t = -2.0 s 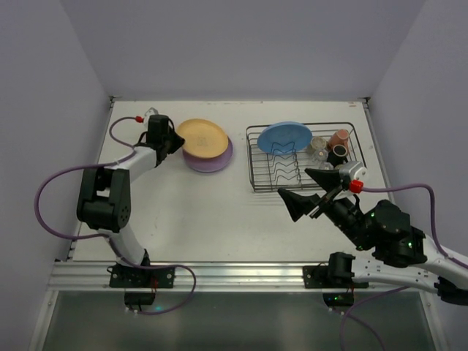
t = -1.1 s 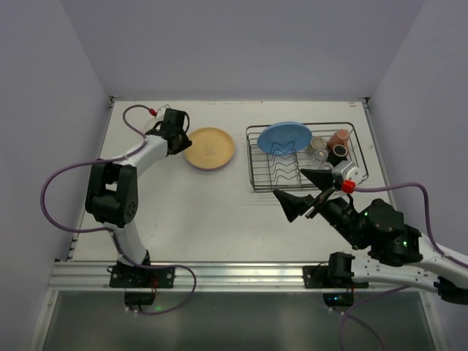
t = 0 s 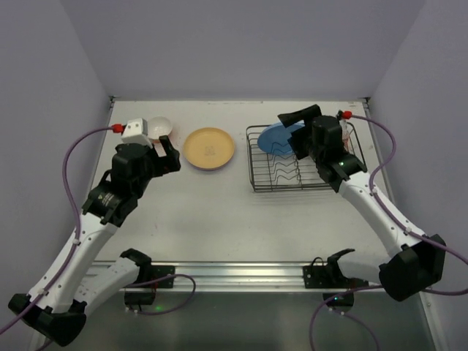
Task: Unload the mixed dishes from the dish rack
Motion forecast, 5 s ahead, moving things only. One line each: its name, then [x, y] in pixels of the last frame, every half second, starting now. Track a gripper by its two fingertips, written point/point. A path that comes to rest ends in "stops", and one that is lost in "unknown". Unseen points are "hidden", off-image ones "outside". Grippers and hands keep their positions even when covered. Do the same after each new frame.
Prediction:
blue plate: [284, 138] [284, 138] [284, 138] [283, 136] [281, 130] [291, 123] [285, 129] [236, 169] [229, 185] [228, 177] [224, 167]
robot's left gripper: [150, 157]/[178, 152] [148, 173]/[176, 170] [150, 173]/[178, 171] [151, 172]/[179, 171] [151, 173]/[179, 171] [151, 172]/[179, 171] [151, 172]/[178, 170] [162, 113]/[191, 114] [189, 156]/[212, 159] [204, 163]/[209, 164] [201, 157]/[201, 157]
robot's right gripper: [281, 116]/[289, 138] [284, 116]/[282, 138] [282, 120]/[282, 123] [283, 118]/[283, 121] [283, 114]/[282, 116] [293, 102]/[293, 104] [285, 113]/[286, 113] [240, 203]/[241, 201] [240, 213]/[240, 211] [234, 202]/[235, 201] [227, 207]/[232, 178]

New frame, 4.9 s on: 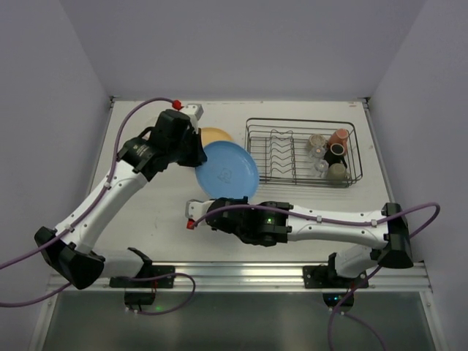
blue plate: [227, 171] [216, 155] [206, 139] [203, 141] [207, 144] stops
robot's left gripper: [204, 158]/[205, 158] [174, 145]/[174, 145] [182, 140]/[182, 140] [181, 145]/[181, 144] [186, 145]/[187, 145] [179, 153]/[192, 145] [179, 151]/[194, 144] [154, 144]/[180, 133] [151, 178]/[178, 176] [155, 175]/[182, 174] [156, 175]/[183, 175]
robot's right gripper: [230, 202]/[230, 196] [254, 185]/[276, 159] [277, 181]/[305, 161] [274, 189]/[300, 167] [274, 189]/[300, 167] [274, 191]/[300, 168] [276, 179]/[305, 163] [294, 140]/[322, 142] [306, 139]/[331, 140] [306, 151]/[328, 150] [311, 152]/[327, 151]

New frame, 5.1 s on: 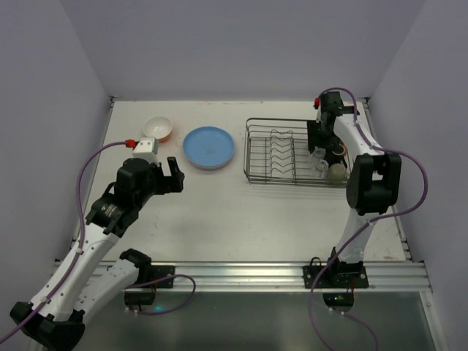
clear glass: [317, 154] [317, 154] [320, 146] [305, 130] [268, 152] [266, 154] [261, 150] hidden [154, 168] [154, 172] [154, 174]
robot's left gripper: [156, 175]/[183, 175] [156, 175]/[183, 175] [156, 175]/[183, 175] [174, 168]/[197, 170] [225, 147]/[230, 161] [253, 153]/[256, 163] [258, 158]/[258, 158] [216, 126]/[216, 126] [162, 168]/[162, 168] [161, 169]/[162, 169] [159, 173]/[168, 172]
robot's right gripper: [312, 152]/[326, 152] [313, 152]/[325, 151] [317, 141]/[330, 141] [309, 127]/[321, 127] [279, 155]/[279, 148] [278, 160]/[277, 152] [276, 161]/[276, 151] [281, 149]/[293, 139] [296, 160]/[318, 151] [296, 164]/[317, 153] [294, 165]/[316, 153]

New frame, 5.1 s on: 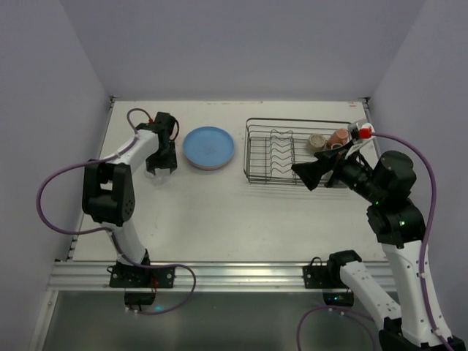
clear glass: hidden [320, 167] [320, 167] [320, 167] [320, 167] [319, 164] [307, 146] [276, 153] [268, 164] [262, 159] [207, 139]
robot's left gripper: [156, 173]/[170, 172] [149, 152]/[176, 149] [171, 173]/[196, 177] [175, 178]/[200, 183] [177, 178]/[201, 184] [177, 178]/[201, 184] [179, 178]/[203, 184] [232, 157]/[239, 171] [258, 162]/[259, 171] [261, 164]/[261, 164] [196, 146]/[196, 146]
robot's right gripper: [293, 164]/[315, 153] [300, 147]/[326, 149] [310, 159]/[336, 162] [312, 167]/[332, 169] [315, 166]/[328, 167] [316, 163]/[329, 164] [318, 150]/[331, 151] [280, 160]/[284, 153] [278, 169]/[278, 159] [279, 177]/[278, 156] [285, 159]/[302, 149]

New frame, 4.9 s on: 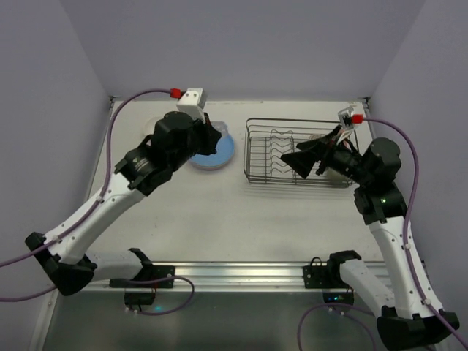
clear glass: [217, 131] [174, 163] [179, 171] [178, 177] [179, 179] [179, 179] hidden hidden hidden hidden hidden
robot's left gripper: [219, 134]/[219, 134] [181, 167]/[181, 167] [187, 173]/[187, 173] [184, 179]/[184, 179] [186, 179]/[186, 179] [179, 176]/[194, 178] [173, 157]/[200, 159] [172, 175]/[197, 179] [176, 174]/[200, 180] stops
robot's right gripper: [282, 156]/[297, 145] [286, 165]/[304, 155] [287, 167]/[305, 155] [286, 169]/[303, 157] [286, 169]/[303, 157] [285, 169]/[303, 157] [293, 148]/[316, 150] [314, 125]/[338, 128] [312, 135]/[333, 136] [308, 143]/[327, 143] [307, 142]/[325, 142]

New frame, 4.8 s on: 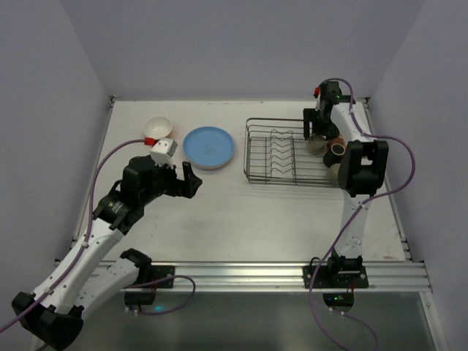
speckled beige cup: [316, 143] [315, 144] [315, 136] [286, 149] [273, 159] [271, 162] [267, 162] [265, 162] hidden [207, 187] [207, 188]
robot's left gripper: [177, 175]/[201, 181] [178, 175]/[201, 181] [184, 173]/[206, 179] [250, 166]/[260, 189] [260, 162]/[266, 181] [271, 174]/[272, 179] [272, 174]/[272, 174] [249, 165]/[249, 166] [226, 184]/[226, 185] [215, 189]/[215, 189] [214, 189]/[215, 190]
robot's right gripper: [307, 139]/[326, 139] [307, 143]/[323, 143] [309, 133]/[327, 134] [275, 152]/[280, 150] [274, 163]/[270, 157] [271, 165]/[266, 160] [271, 162]/[264, 158] [282, 145]/[288, 143] [300, 156]/[321, 152] [300, 165]/[322, 158] [298, 167]/[320, 159]

